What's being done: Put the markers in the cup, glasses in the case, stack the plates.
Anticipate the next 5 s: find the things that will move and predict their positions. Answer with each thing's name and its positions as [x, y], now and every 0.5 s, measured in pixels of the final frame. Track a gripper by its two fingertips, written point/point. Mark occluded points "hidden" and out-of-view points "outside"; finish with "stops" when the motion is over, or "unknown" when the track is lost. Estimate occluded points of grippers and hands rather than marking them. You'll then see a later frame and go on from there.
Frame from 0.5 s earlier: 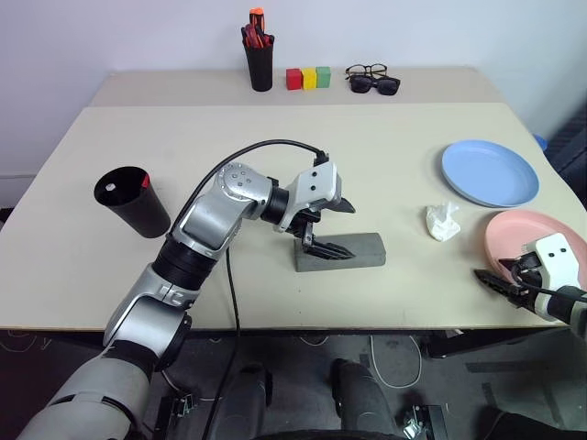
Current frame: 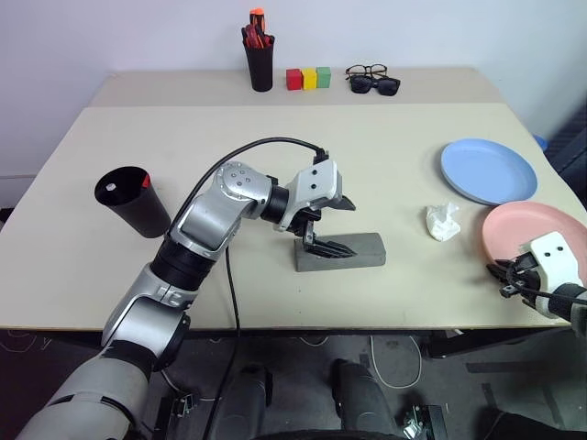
pink plate: [537, 245] [532, 231] [526, 218] [526, 209] [526, 206] [531, 208] [533, 210] [534, 159] [496, 148] [484, 154] [484, 159]
blue plate: [489, 171] [488, 170] [487, 168] [485, 168] [484, 168] [485, 166] [483, 169] [482, 170] [477, 167] stops
left gripper: [358, 254]/[356, 209] [354, 254]/[350, 209] [351, 254]/[344, 209] [355, 256]/[348, 213] [358, 254]/[349, 211] [353, 250]/[344, 209] [352, 249]/[343, 207] [353, 248]/[344, 207] [348, 252]/[336, 211] [347, 243]/[331, 201] [351, 236]/[333, 195]
right gripper: [486, 266]/[494, 260] [476, 217]/[483, 210] [466, 168]/[471, 160] [466, 218]/[499, 200] [467, 228]/[502, 218] [479, 224]/[491, 220] [485, 219]/[491, 216] [487, 178]/[495, 173] [459, 173]/[467, 167] [451, 179]/[458, 172] [448, 188]/[462, 179]

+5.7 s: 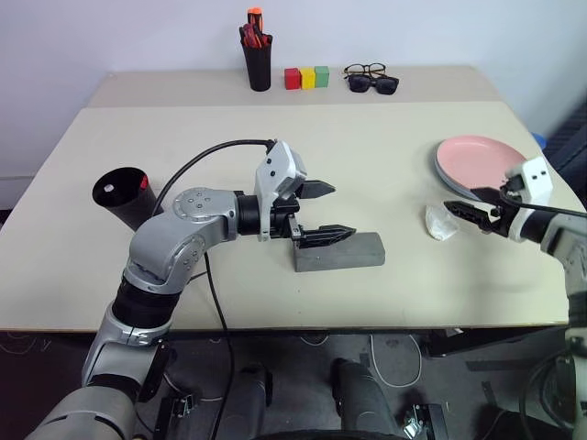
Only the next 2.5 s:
crumpled white tissue: [441, 222] [438, 220] [446, 201] [495, 150] [486, 172] [487, 173]
left gripper: [357, 230]/[336, 190] [353, 227]/[333, 188] [350, 224]/[330, 185] [347, 219]/[323, 181] [325, 208]/[296, 175] [272, 221]/[238, 195]
right gripper: [443, 203]/[470, 190] [430, 220]/[451, 215] [440, 204]/[451, 201] [488, 155]/[497, 151] [488, 179]/[501, 171] [518, 228]/[552, 214]

